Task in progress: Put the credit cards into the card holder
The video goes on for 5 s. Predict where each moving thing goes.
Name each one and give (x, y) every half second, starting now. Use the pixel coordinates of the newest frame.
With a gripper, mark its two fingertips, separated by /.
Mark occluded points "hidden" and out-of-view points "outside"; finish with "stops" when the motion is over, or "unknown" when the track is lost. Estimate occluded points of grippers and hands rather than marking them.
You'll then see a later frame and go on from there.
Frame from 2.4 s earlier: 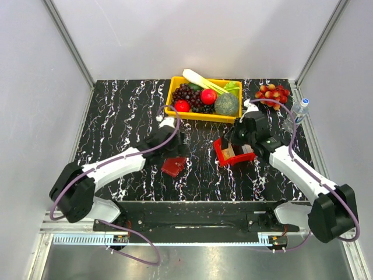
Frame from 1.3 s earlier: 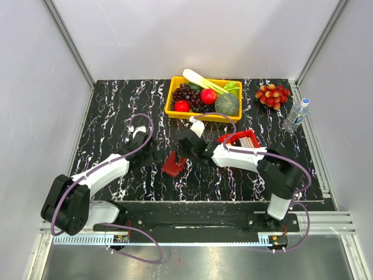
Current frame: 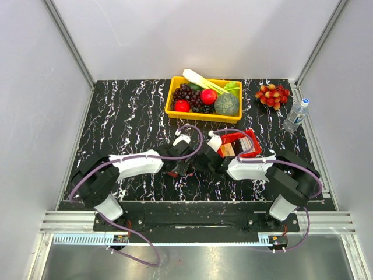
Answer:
red card holder: (176, 165) (175, 163) (175, 161) (173, 160) (171, 157) (172, 159) (174, 162) (179, 167) (182, 169) stops
black credit card: (190, 167) (189, 167) (189, 166) (189, 164) (189, 163) (189, 157) (193, 155) (197, 153) (191, 153) (186, 159) (186, 164)
left gripper: (185, 174)/(179, 173) (181, 170)/(176, 170) (177, 167)/(172, 168) (171, 157)/(166, 159) (165, 152)/(160, 154) (167, 158)/(163, 160) (169, 159)/(165, 162) (170, 161)/(166, 164) (172, 162)/(167, 164) (172, 162)/(168, 164) (172, 165)/(168, 168)
right gripper: (192, 163)/(194, 166) (192, 163)/(194, 166) (192, 162)/(193, 165) (192, 161)/(193, 164) (191, 159)/(192, 162) (191, 154)/(193, 157) (194, 152)/(196, 155) (199, 149)/(200, 152) (195, 149)/(196, 152) (189, 154)/(191, 157) (189, 160)/(191, 163)

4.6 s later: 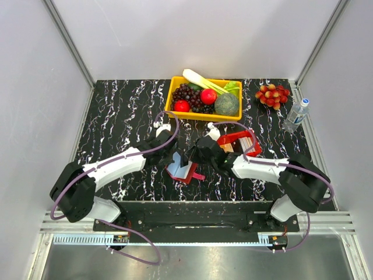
black credit card: (184, 160) (186, 166) (187, 168) (187, 167) (186, 167) (185, 167) (183, 165) (184, 165) (182, 164) (180, 164) (179, 166)
left gripper: (173, 162)/(168, 164) (172, 166)/(167, 170) stops
right gripper: (188, 156)/(189, 159) (190, 161)/(191, 164) (191, 163)/(192, 166) (190, 163)/(192, 166) (189, 163)/(191, 166) (188, 163)/(190, 166) (186, 161)/(188, 164) (187, 162)/(189, 165) (186, 162)/(188, 164) (184, 161)/(187, 164) (183, 161)/(187, 164)

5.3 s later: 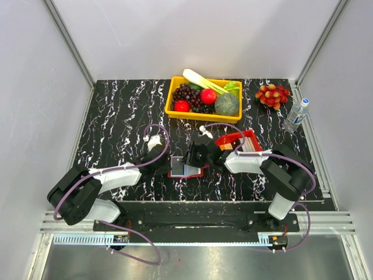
right gripper: (182, 160)/(188, 164) (190, 155)/(195, 159) (222, 142)/(229, 146) (227, 144)/(234, 146) (229, 146)/(236, 148) (232, 147)/(239, 148) (234, 147)/(240, 148) (235, 147)/(241, 148) (235, 146)/(240, 147) (233, 145)/(238, 146) (231, 145)/(236, 145)

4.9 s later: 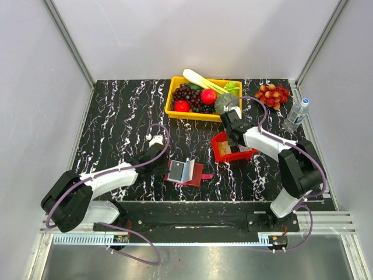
red plastic bin of cards: (234, 146) (230, 147) (225, 147) (222, 148) (220, 148) (219, 148) (219, 149) (221, 147) (223, 146) (228, 146) (231, 143)
black credit card: (234, 148) (230, 147) (226, 147) (223, 147) (219, 146) (213, 145) (207, 144) (205, 144) (211, 150) (215, 149) (184, 159)
right gripper: (231, 145)/(237, 145) (228, 144)/(233, 145) (225, 144)/(229, 144) (223, 145)/(226, 146) (220, 145)/(223, 146) (215, 144)/(217, 146) (209, 142)/(211, 145) (207, 143)/(209, 146) (211, 149)/(214, 151) (215, 148)/(218, 151) (187, 157)/(188, 160)

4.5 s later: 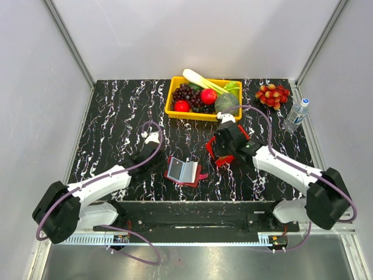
black credit card: (215, 149) (182, 160) (173, 160) (173, 160) (174, 164) (174, 163) (175, 165) (178, 168) (181, 168) (183, 169) (185, 171)
right gripper: (216, 148)/(218, 150) (184, 157)/(186, 160) (175, 159)/(177, 162) (174, 159)/(175, 162) (174, 161)/(175, 164) (173, 160)/(175, 163) (174, 162)/(176, 165) (177, 163)/(178, 166) (179, 164)/(181, 167) (183, 165)/(185, 168) (187, 167)/(189, 170)

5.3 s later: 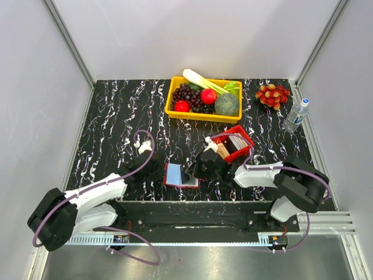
black credit card: (185, 174) (188, 174) (188, 174) (188, 174) (185, 174) (180, 174) (178, 174) (177, 174) (174, 175) stops
right gripper: (188, 170)/(190, 173) (191, 169)/(192, 172) (190, 170)/(192, 173) (190, 170)/(192, 173) (188, 170)/(190, 173) (183, 170)/(185, 173) (181, 171)/(183, 174) (181, 172)/(183, 174) (178, 173)/(180, 176) (177, 172)/(180, 175) (180, 168)/(185, 172)

